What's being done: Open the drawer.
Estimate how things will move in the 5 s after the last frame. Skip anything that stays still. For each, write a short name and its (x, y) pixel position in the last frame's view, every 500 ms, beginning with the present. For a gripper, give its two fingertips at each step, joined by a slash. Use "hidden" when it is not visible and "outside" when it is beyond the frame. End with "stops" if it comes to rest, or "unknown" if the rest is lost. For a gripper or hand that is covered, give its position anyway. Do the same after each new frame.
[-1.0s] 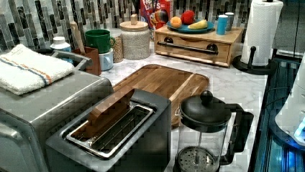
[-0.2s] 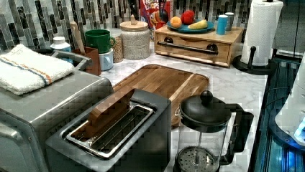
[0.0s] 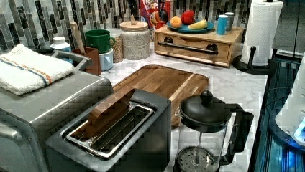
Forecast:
black robot gripper: (137, 21)/(162, 18) (146, 20)/(163, 14) (160, 22)/(162, 13) (163, 28)/(168, 19) (167, 35)/(173, 25) (170, 41)/(179, 31) (173, 46)/(181, 37) (175, 52)/(183, 42) (177, 58)/(184, 48) (176, 58)/(184, 49) (174, 58)/(184, 50)

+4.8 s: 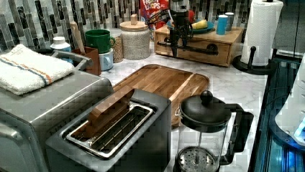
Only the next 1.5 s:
wooden drawer with black handle: (196, 44) (195, 45) (189, 49) (182, 55)
black robot gripper: (175, 57)/(184, 49) (172, 58)/(183, 51) (162, 65)/(174, 58) (151, 73)/(164, 65)

